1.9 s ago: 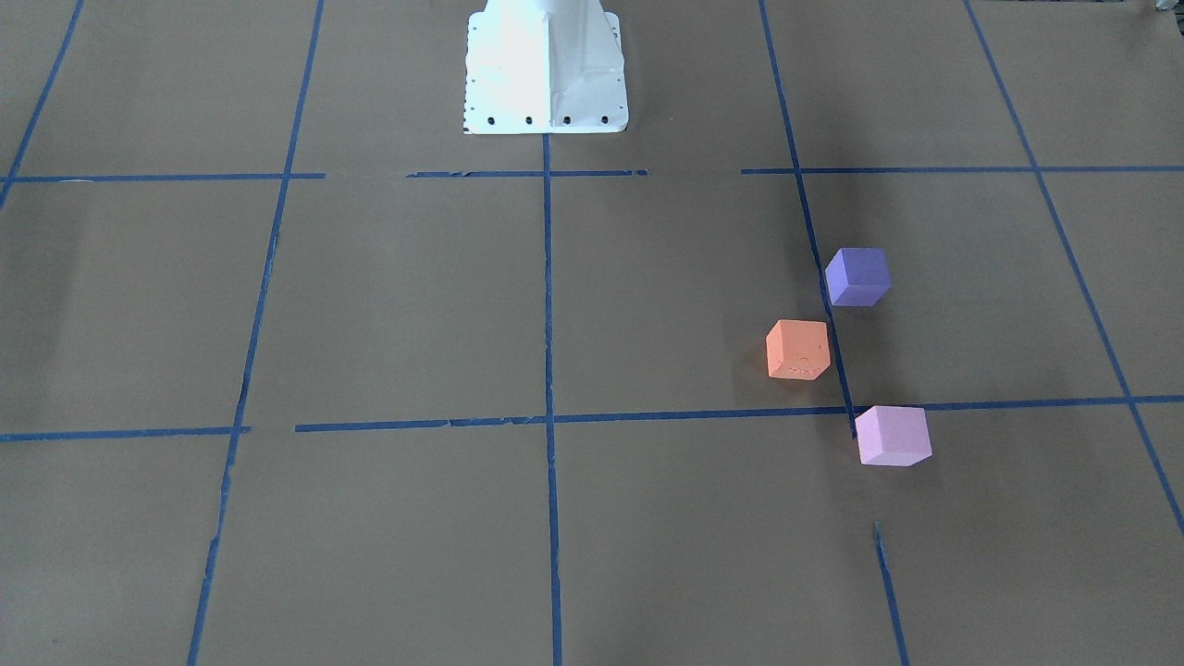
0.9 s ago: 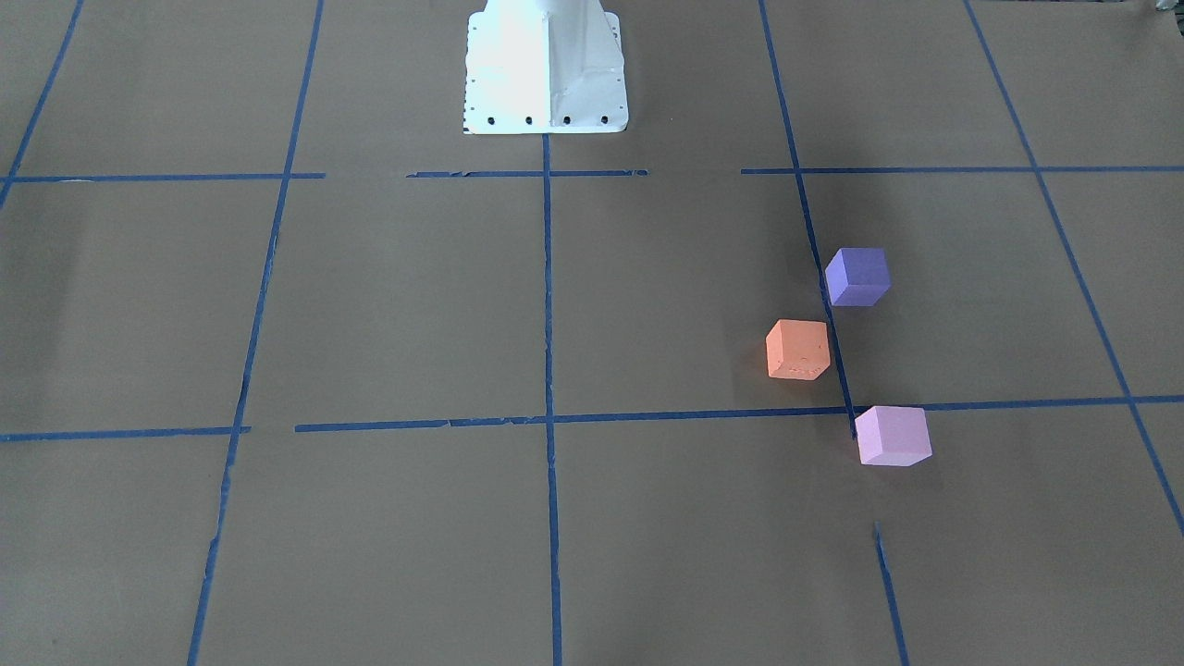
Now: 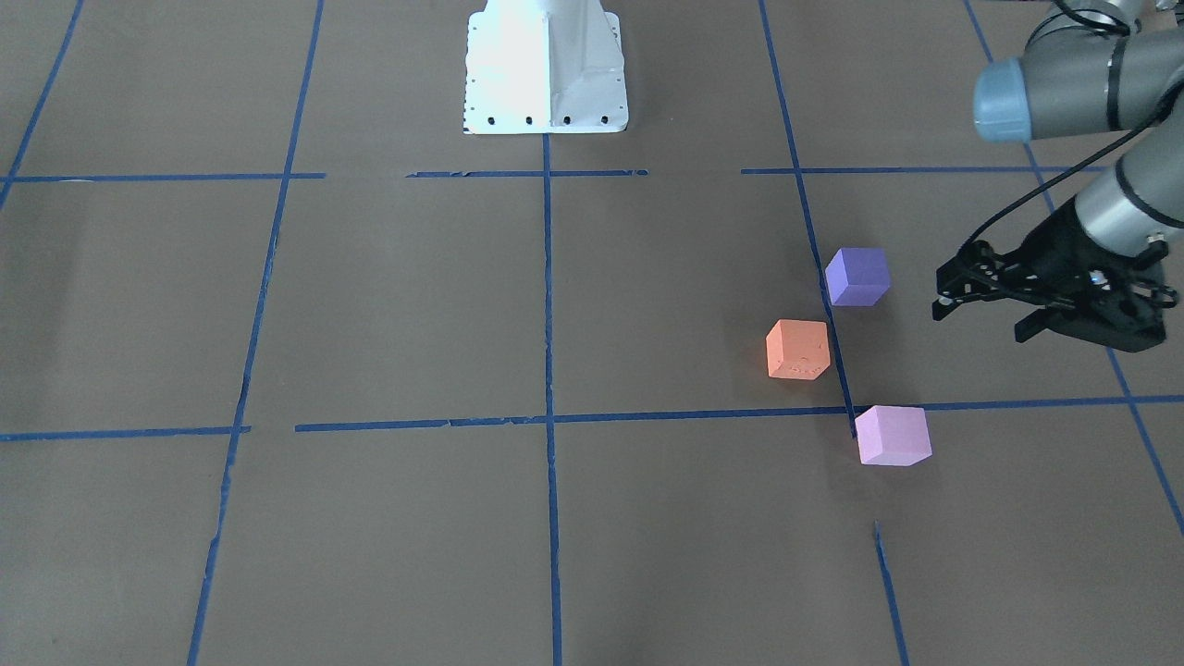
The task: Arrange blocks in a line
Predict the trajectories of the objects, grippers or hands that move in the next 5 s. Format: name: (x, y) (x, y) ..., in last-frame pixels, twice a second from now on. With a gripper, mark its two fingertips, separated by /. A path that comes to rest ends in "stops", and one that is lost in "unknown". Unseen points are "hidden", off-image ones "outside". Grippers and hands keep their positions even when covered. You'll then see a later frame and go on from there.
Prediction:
orange cube: (797, 350) (797, 350) (797, 350) (797, 350) (797, 350) (797, 350) (806, 354) (853, 353) (931, 344) (947, 341) (922, 342)
robot's left gripper: (1009, 335)/(933, 314) (878, 340)/(812, 323) (844, 349)/(780, 341) (831, 348)/(769, 346) (832, 352)/(770, 351) (829, 355)/(769, 355) (812, 359)/(772, 357) (907, 367)/(861, 365) (998, 346)/(950, 344) (970, 354)/(926, 351) (928, 357)/(887, 354)

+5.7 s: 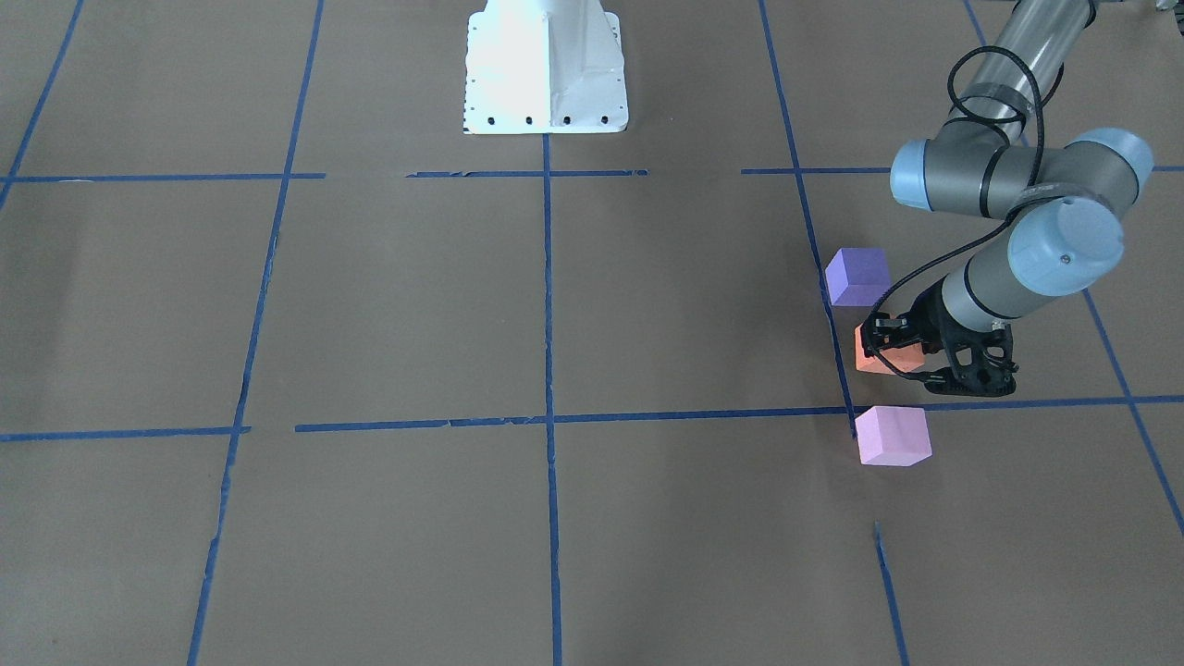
robot's left gripper: (902, 354)/(862, 352) (897, 356)/(859, 354) (894, 356)/(856, 353) (895, 357)/(854, 354) (907, 356)/(847, 352) (910, 356)/(849, 351) (943, 350)/(876, 348) (1026, 340)/(951, 339) outside/(1179, 314) outside outside

